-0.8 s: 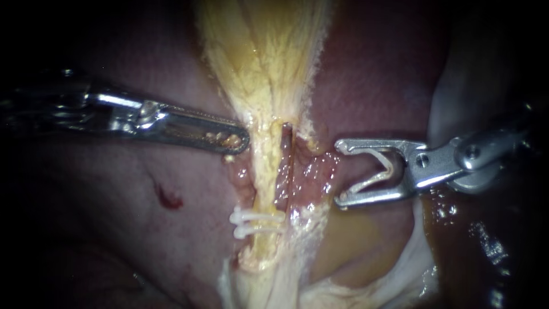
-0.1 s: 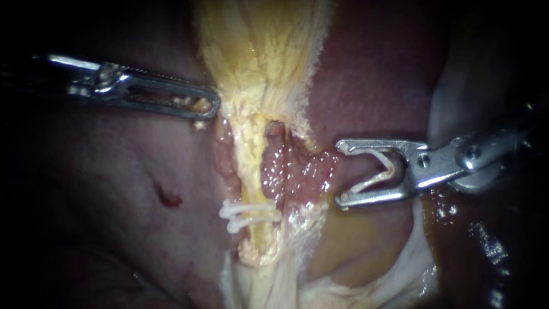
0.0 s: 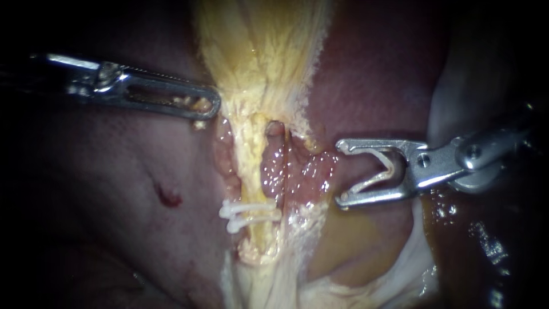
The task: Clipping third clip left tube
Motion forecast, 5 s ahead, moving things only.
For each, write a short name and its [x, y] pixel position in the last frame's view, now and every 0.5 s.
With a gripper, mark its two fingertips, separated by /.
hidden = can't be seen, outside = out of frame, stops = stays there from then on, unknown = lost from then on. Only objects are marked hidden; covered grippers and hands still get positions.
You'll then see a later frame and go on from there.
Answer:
white surgical clip: [366, 173] [341, 177] [317, 180] [297, 182] [294, 180] [286, 181] [276, 183] [260, 190] [244, 196] [237, 194] [235, 187]
right gripper: [337, 145]/[337, 203] [312, 151]/[310, 209] [288, 158]/[286, 210] [268, 163]/[267, 211] [265, 161]/[268, 206] [256, 162]/[261, 208] [246, 165]/[252, 212] [229, 172]/[236, 219] [212, 180]/[220, 226] [204, 179]/[213, 223] [202, 171]/[211, 215]

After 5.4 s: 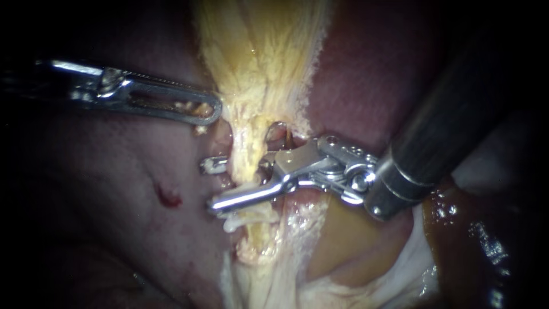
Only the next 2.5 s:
right gripper: [201, 166]/[209, 208] [200, 171]/[210, 214] [200, 172]/[211, 215] [201, 166]/[210, 201] [202, 174]/[205, 191] [204, 177]/[206, 185]

